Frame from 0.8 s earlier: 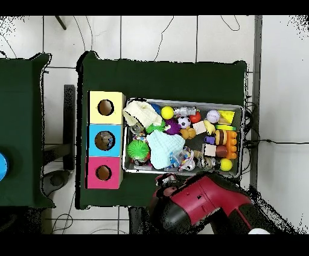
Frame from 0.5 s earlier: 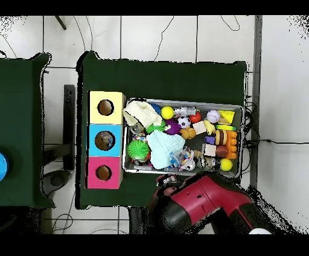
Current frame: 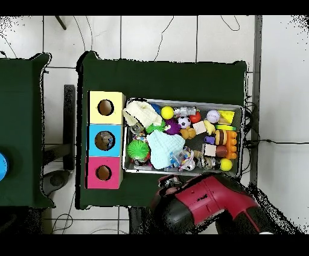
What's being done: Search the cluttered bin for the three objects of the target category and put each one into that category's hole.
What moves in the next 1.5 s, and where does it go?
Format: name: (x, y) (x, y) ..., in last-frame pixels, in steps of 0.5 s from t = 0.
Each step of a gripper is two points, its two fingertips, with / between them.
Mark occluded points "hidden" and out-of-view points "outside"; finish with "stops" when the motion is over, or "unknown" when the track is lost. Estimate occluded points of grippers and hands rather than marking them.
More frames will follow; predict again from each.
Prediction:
gripper: (176, 190)/(172, 179) (172, 189)/(169, 178) (162, 179)/(161, 168) (165, 171)/(165, 161)

